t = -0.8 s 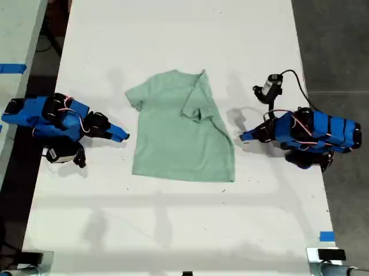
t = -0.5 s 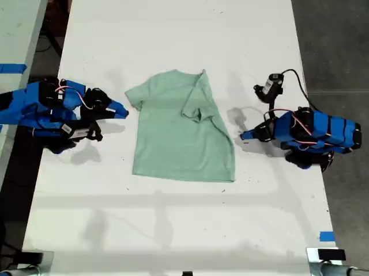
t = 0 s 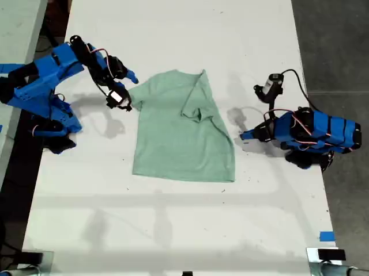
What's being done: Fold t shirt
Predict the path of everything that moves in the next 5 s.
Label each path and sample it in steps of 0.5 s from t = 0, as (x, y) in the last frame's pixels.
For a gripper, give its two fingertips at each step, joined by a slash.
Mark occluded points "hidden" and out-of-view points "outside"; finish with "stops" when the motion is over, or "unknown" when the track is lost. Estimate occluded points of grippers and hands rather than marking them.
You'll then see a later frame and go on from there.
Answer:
robot's left gripper: (127, 85)/(135, 81) (125, 91)/(135, 87) (127, 101)/(136, 99) (126, 103)/(126, 103) (141, 93)/(141, 92) (165, 96)/(165, 96) (177, 119)/(181, 119) (176, 117)/(183, 117) (140, 92)/(141, 91) (123, 116)/(123, 116) (125, 124)/(127, 122)

